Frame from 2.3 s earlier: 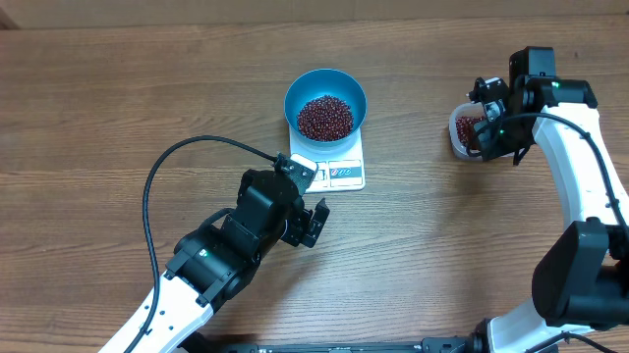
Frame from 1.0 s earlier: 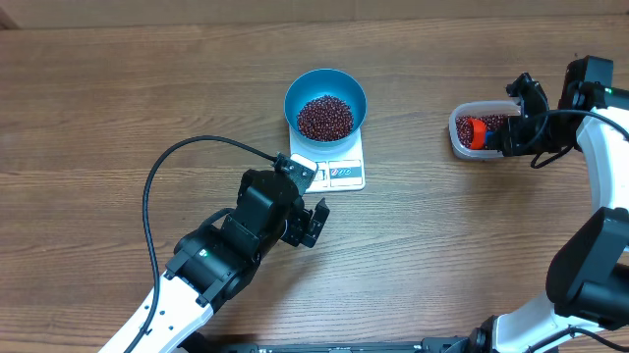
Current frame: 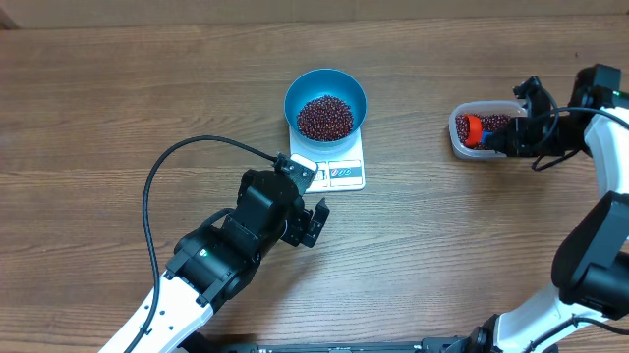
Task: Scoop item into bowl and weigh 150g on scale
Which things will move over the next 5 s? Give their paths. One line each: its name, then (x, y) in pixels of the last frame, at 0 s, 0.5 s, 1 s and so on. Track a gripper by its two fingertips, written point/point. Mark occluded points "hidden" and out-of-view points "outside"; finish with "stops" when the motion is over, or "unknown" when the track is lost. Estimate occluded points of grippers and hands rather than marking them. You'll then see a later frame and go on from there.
orange scoop with blue handle: (480, 132) (482, 133) (484, 134) (486, 135) (486, 135) (487, 134) (490, 132) (490, 131) (490, 128) (494, 125) (498, 121)
robot's right gripper: (489, 143)/(489, 143) (497, 145)/(497, 145) (499, 147)/(499, 147) (505, 149)/(505, 149) (505, 146)/(505, 146) (509, 143)/(509, 143) (516, 141)/(516, 141) (515, 141)/(515, 141) (515, 140)/(515, 140) (529, 141)/(529, 141) (528, 138)/(528, 138)

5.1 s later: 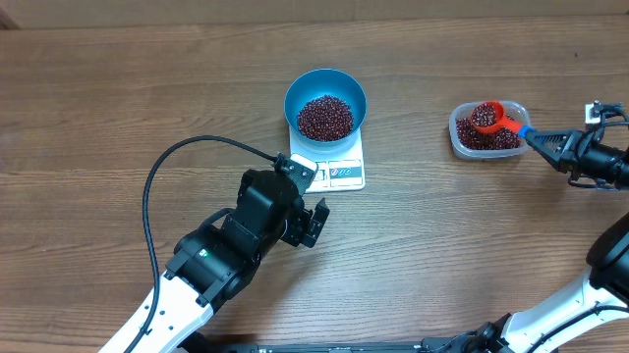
orange scoop with blue handle: (499, 121) (488, 110) (439, 107) (387, 113) (361, 113) (357, 102) (345, 97) (350, 90) (351, 88) (352, 85) (353, 81)
robot's right gripper: (528, 137)/(528, 137) (516, 128)/(516, 128) (467, 121)/(467, 121) (421, 125)/(421, 125) (395, 125)/(395, 125) (395, 112)/(395, 112) (380, 106)/(380, 106) (383, 99)/(383, 99) (383, 98)/(383, 98) (384, 97)/(384, 97) (385, 93)/(385, 93)

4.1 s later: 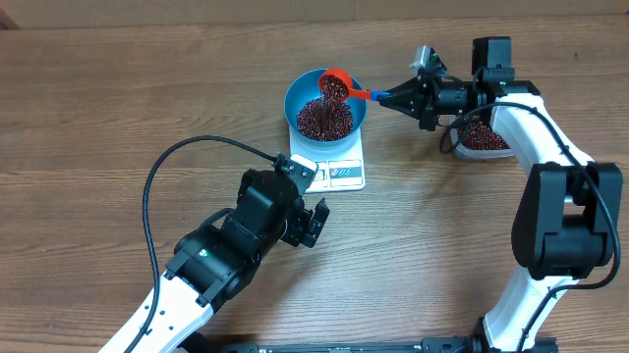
orange scoop with blue handle: (351, 88) (352, 84) (353, 80) (354, 76) (356, 72) (387, 50) (473, 86) hidden hidden hidden hidden
robot's right gripper: (383, 98)/(383, 98) (385, 94)/(385, 94) (385, 91)/(385, 91) (385, 84)/(385, 84) (385, 87)/(385, 87) (421, 66)/(421, 66) (488, 105)/(488, 105) (513, 130)/(513, 130) (513, 139)/(513, 139) (496, 140)/(496, 140) (481, 139)/(481, 139)

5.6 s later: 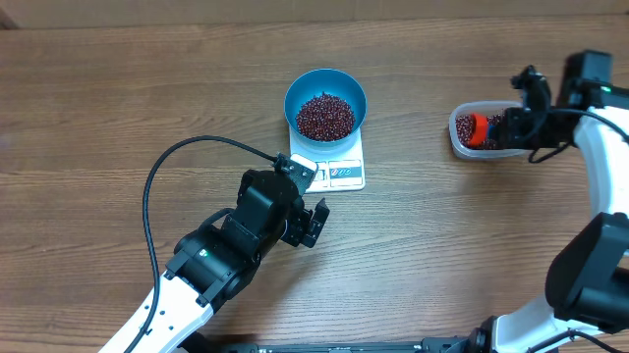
orange scoop with blue handle: (484, 130) (492, 132) (498, 128) (492, 124) (470, 116) (444, 108) (410, 101) (375, 95) (353, 93) stops
robot's right gripper: (495, 135)/(495, 135) (510, 139)/(510, 139) (518, 137)/(518, 137) (514, 134)/(514, 134) (508, 127)/(508, 127) (481, 119)/(481, 119) (429, 110)/(429, 110) (390, 102)/(390, 102) (381, 104)/(381, 104) stops

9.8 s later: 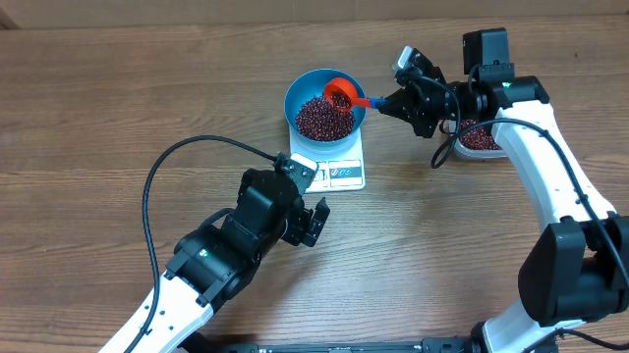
orange scoop with blue handle: (352, 97) (357, 97) (358, 97) (356, 99) (359, 100) (391, 95) (454, 97) (510, 113) (514, 129) (499, 125) (484, 120)
robot's right gripper: (383, 106)/(383, 106) (386, 106)/(386, 106) (386, 107)/(386, 107) (384, 109)/(384, 109) (383, 109)/(383, 109) (417, 106)/(417, 106) (489, 106)/(489, 106) (538, 129)/(538, 129) (526, 139)/(526, 139) (517, 127)/(517, 127) (490, 126)/(490, 126)

